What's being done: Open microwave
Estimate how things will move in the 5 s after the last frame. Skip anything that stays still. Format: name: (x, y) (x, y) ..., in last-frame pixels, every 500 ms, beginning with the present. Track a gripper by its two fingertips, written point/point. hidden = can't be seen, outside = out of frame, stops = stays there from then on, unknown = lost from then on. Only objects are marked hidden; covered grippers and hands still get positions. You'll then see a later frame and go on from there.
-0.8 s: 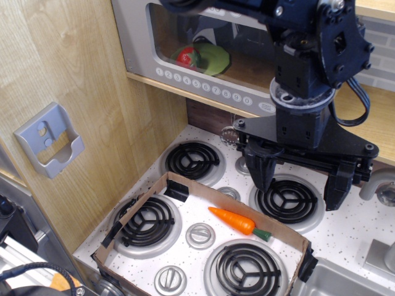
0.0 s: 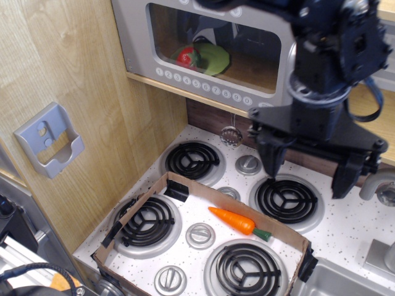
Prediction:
grey microwave door: (216, 51) (216, 51) (216, 51) (216, 51) (215, 52) (212, 57) (207, 64) (206, 64) (206, 65) (206, 65) (202, 68)
black robot gripper: (272, 178)/(338, 198) (273, 120)/(330, 139) (276, 87)/(327, 105) (265, 73)/(311, 91) (266, 81)/(299, 94) (264, 97)/(287, 104) (267, 117)/(291, 125) (310, 130)/(335, 145) (352, 143)/(378, 164) (353, 125)/(385, 151) (318, 108)/(356, 135)

